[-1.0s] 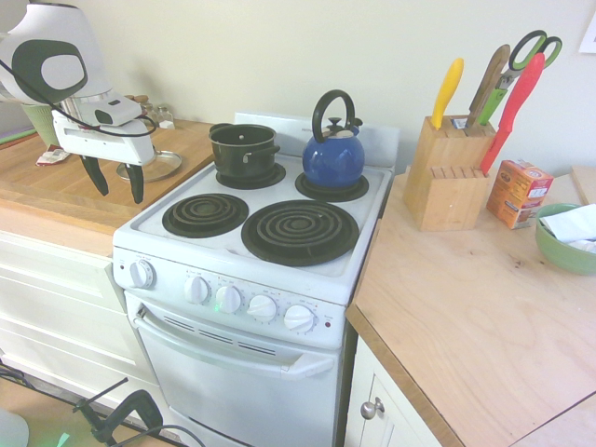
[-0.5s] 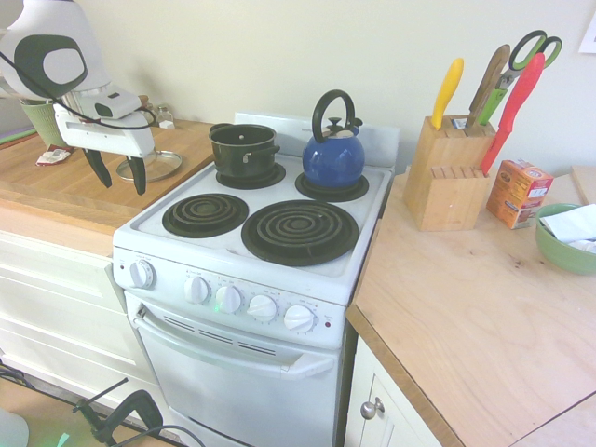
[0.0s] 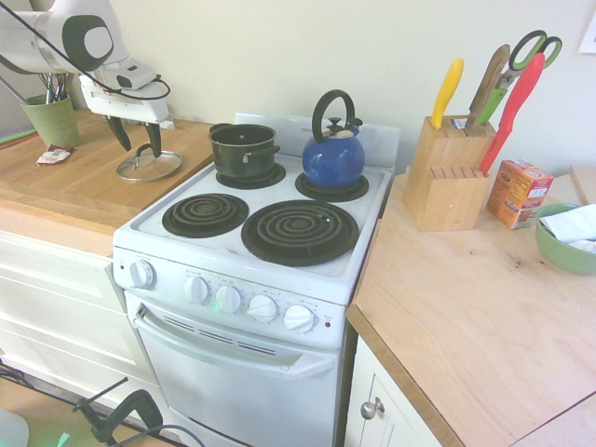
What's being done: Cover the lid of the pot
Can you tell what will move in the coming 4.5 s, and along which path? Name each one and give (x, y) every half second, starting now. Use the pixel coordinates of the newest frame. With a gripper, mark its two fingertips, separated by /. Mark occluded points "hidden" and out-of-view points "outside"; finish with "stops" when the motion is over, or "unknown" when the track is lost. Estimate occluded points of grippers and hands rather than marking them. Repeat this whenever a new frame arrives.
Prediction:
glass pot lid: (149, 165) (149, 165) (149, 165) (151, 166) (156, 162) (169, 142) (200, 105) (225, 112) (237, 122) (239, 130)
gripper: (157, 153)/(131, 147) (164, 150)/(140, 146) (170, 155)/(147, 151) (164, 156)/(150, 153) (161, 155)/(156, 154) (160, 137)/(160, 137) (191, 93)/(191, 93) (234, 99)/(234, 99) (239, 110)/(239, 110) (241, 122)/(241, 122)

